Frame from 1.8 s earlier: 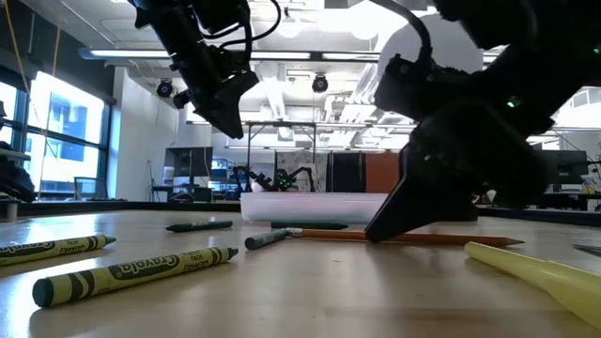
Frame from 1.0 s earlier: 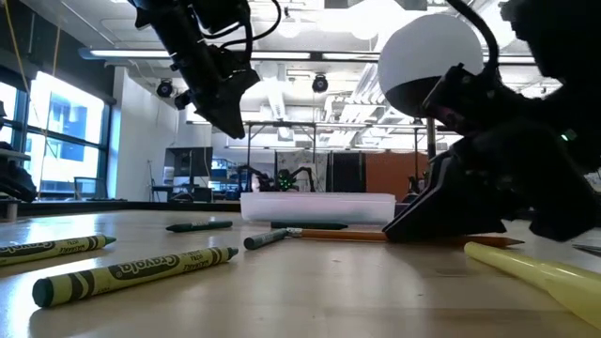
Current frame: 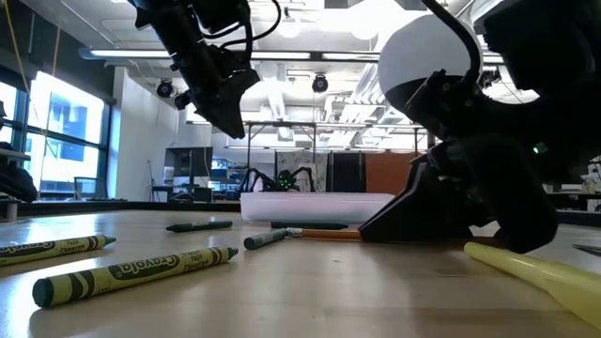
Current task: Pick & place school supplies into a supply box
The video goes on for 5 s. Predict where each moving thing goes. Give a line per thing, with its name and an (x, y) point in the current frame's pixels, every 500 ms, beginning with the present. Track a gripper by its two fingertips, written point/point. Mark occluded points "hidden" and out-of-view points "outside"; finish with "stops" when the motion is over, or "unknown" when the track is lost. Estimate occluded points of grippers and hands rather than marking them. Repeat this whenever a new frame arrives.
orange pencil: (405, 238) (385, 232) hidden hidden (317, 189) hidden hidden hidden hidden hidden hidden
yellow pen: (547, 278) (537, 275) stops
robot's right gripper: (376, 284)/(376, 278) (346, 231)/(346, 231) (331, 162)/(331, 161) (321, 170)/(321, 170) (302, 187)/(303, 186) (303, 196)/(305, 194) (354, 138)/(354, 139) outside outside outside outside

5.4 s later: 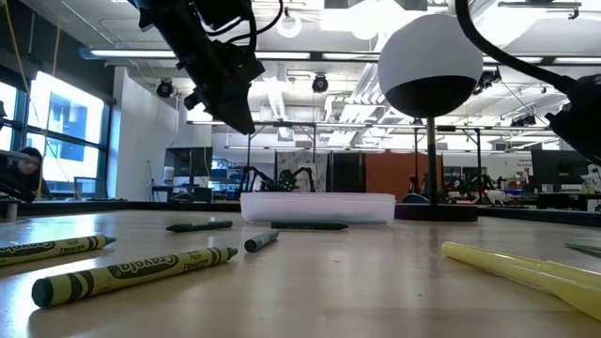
green-handled scissors: (589, 250) (575, 242) (567, 243) (565, 243) (474, 142) (370, 140) (345, 180) hidden hidden hidden hidden
robot's left gripper: (247, 133)/(254, 132) (247, 133)/(253, 132) (247, 133)/(253, 132) (247, 133)/(253, 132) (247, 133)/(253, 132) (232, 124)/(239, 123) (212, 126)/(219, 126) stops
robot's right gripper: outside outside outside outside (507, 127)/(506, 126) (393, 145)/(393, 144) (366, 186)/(366, 185) (367, 200)/(366, 198) (364, 185)/(361, 181) (368, 146)/(364, 148) (434, 104)/(409, 112)

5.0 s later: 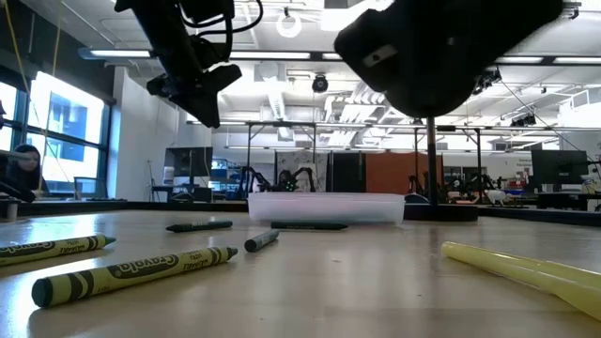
yellow pen: (534, 274) (534, 274) (534, 274) (534, 280) (534, 295) (486, 285) (408, 260) (330, 234) (304, 161) (317, 169) (317, 192)
robot's right gripper: (434, 104)/(409, 112) (536, 155)/(492, 150) (465, 176)/(433, 170) (483, 264)/(452, 257) (525, 274)/(489, 268) outside outside (355, 241)/(350, 240) (312, 162)/(311, 161) (315, 170)/(315, 169) (316, 190)/(316, 189)

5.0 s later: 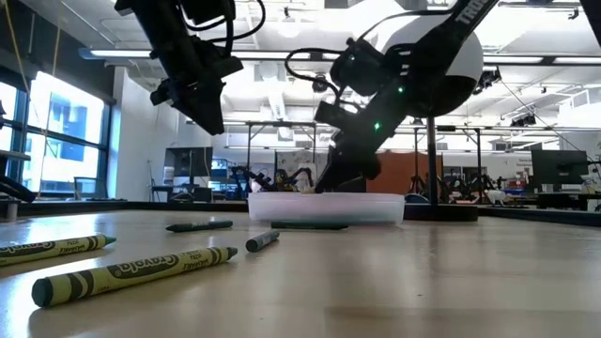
robot's left gripper: (215, 134)/(223, 132) (215, 134)/(223, 132) (206, 129)/(213, 125) (169, 109)/(175, 99) (162, 139)/(169, 130) (205, 190)/(214, 185) (204, 229)/(213, 227) (207, 244)/(216, 246) (211, 248)/(213, 248) (294, 134)/(295, 133) (317, 186)/(320, 185)
robot's right gripper: (316, 190)/(316, 189) (313, 186)/(314, 183) (325, 95)/(326, 96) (358, 65)/(354, 71) (359, 63)/(355, 68) (357, 65)/(353, 69) (358, 65)/(353, 70) (358, 66)/(353, 70) (358, 66)/(353, 70) (359, 67)/(354, 71) (371, 80)/(366, 86)

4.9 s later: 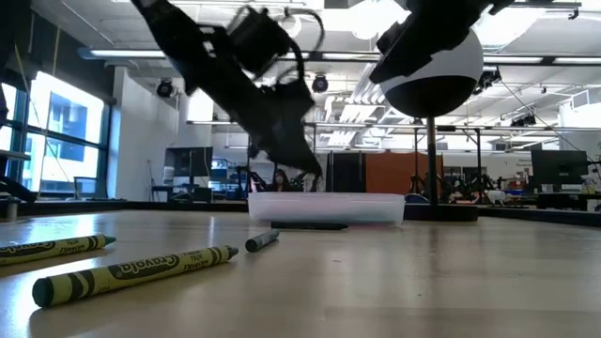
robot's left gripper: (317, 172)/(319, 171) (324, 192)/(328, 192) (334, 162)/(341, 161) (291, 66)/(296, 64) (261, 46)/(264, 43) (258, 55)/(261, 52) (257, 56)/(260, 53) (256, 56)/(260, 53) (257, 55)/(260, 53) (256, 56)/(260, 53) (250, 59)/(254, 57)
robot's right gripper: (379, 75)/(373, 80) (360, 130)/(352, 135) (341, 134)/(338, 138) (348, 132)/(342, 136) (300, 180)/(301, 179) (310, 216)/(312, 212) (307, 231)/(310, 228) (314, 219)/(321, 217) (308, 232)/(316, 229) (293, 246)/(299, 241) (286, 272)/(294, 266)

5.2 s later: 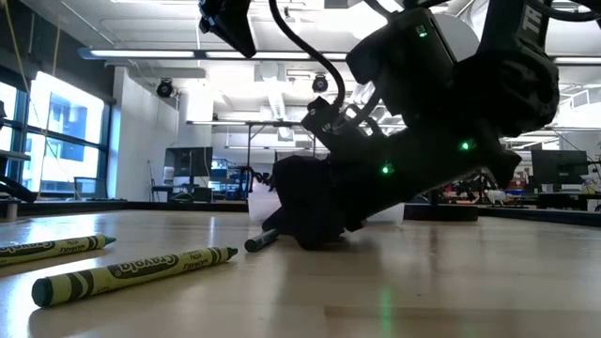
dark green crayon: (299, 228) (303, 215) hidden hidden hidden hidden hidden hidden hidden hidden hidden
robot's right gripper: (285, 276)/(291, 271) (276, 212)/(277, 212) (304, 177)/(304, 176) (292, 191)/(294, 190) (266, 103)/(259, 105) (238, 122)/(229, 123) (247, 168)/(235, 166) (260, 207)/(248, 203) (281, 248)/(267, 244) (271, 262)/(262, 259) (271, 276)/(266, 273)

